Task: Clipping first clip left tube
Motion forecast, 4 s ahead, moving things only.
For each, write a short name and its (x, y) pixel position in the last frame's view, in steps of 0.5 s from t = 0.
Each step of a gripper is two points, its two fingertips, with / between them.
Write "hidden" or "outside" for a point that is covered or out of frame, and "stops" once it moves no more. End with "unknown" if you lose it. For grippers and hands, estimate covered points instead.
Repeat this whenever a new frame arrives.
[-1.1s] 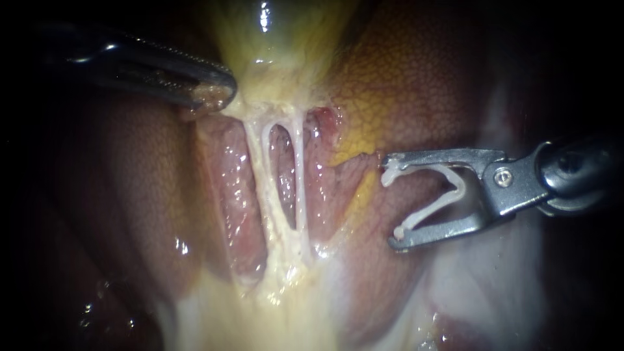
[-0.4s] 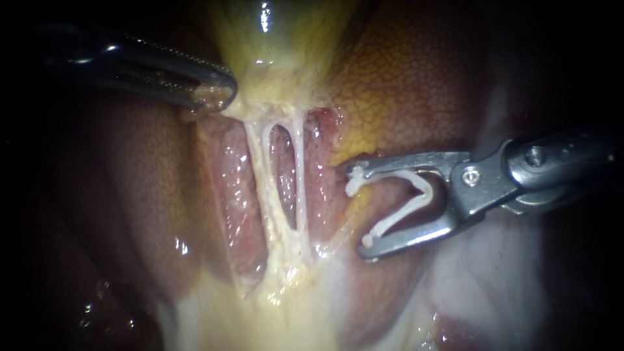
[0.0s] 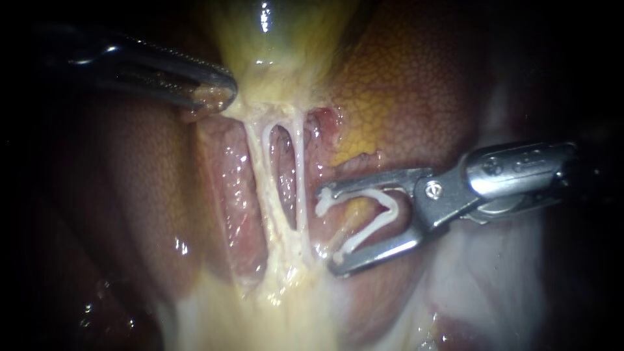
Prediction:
white surgical clip: (360, 217) (334, 219) (321, 214) (311, 217) (300, 226) (286, 244) (278, 263) (271, 273) (263, 276)
right gripper: (317, 192)/(331, 269) (294, 194)/(310, 268) (282, 190)/(297, 260) (277, 194)/(288, 263) (264, 207)/(281, 274) (245, 229)/(273, 295) (233, 250)/(264, 314) (223, 264)/(250, 321) (217, 270)/(237, 315)

